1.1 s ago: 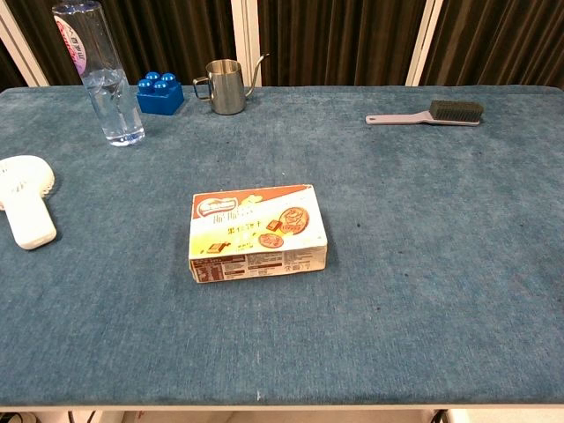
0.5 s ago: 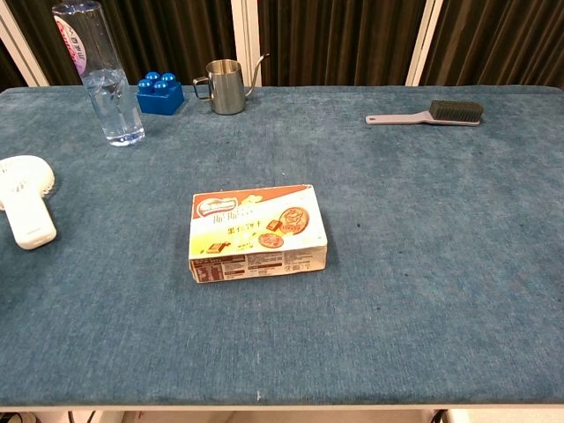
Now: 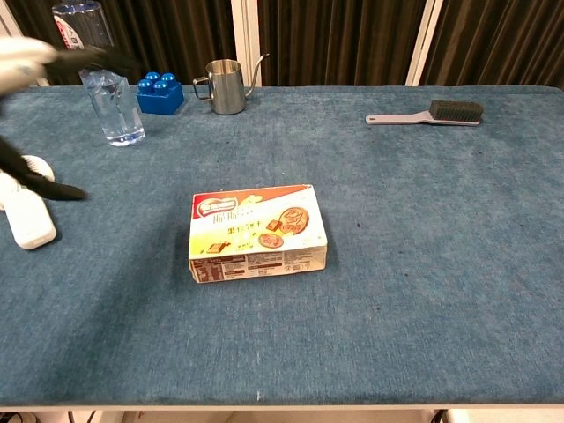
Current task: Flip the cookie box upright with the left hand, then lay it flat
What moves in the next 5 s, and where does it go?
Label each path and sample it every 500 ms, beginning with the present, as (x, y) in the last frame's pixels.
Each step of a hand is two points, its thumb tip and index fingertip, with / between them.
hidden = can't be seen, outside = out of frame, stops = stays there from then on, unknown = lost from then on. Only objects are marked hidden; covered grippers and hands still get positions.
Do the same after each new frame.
cookie box: (258, 233) (258, 233) (258, 233) (258, 233) (266, 228) (298, 172) (323, 139) (302, 170) (278, 166) (262, 163) (261, 163)
white and black robot hand: (86, 196)/(137, 69) (244, 263)/(290, 159) (273, 263)/(296, 171) (293, 265)/(307, 178) (299, 261)/(311, 176) (332, 198)/(338, 107) (352, 150)/(335, 58) (323, 179)/(306, 97) (293, 174)/(284, 93) (259, 174)/(268, 86) (244, 172)/(263, 80)

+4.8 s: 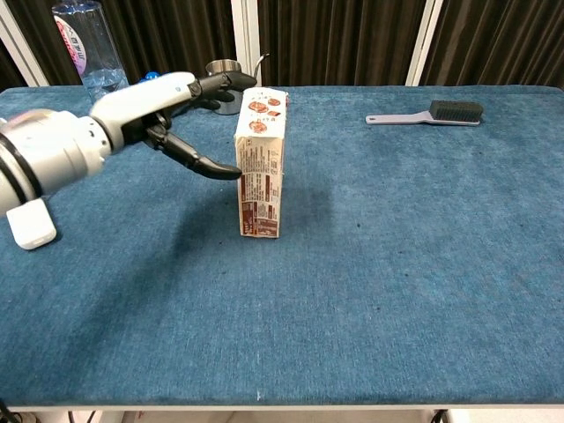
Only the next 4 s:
cookie box: (261, 163) (261, 163) (261, 163) (260, 165) (300, 135) (316, 158) (315, 189) (315, 194) (315, 194)
white and black robot hand: (241, 174)/(256, 82) (248, 171)/(275, 76) (261, 169)/(292, 79) (263, 174)/(292, 106) (296, 133)/(309, 73) (309, 163)/(316, 99) (288, 204)/(305, 120) (256, 175)/(263, 94) outside

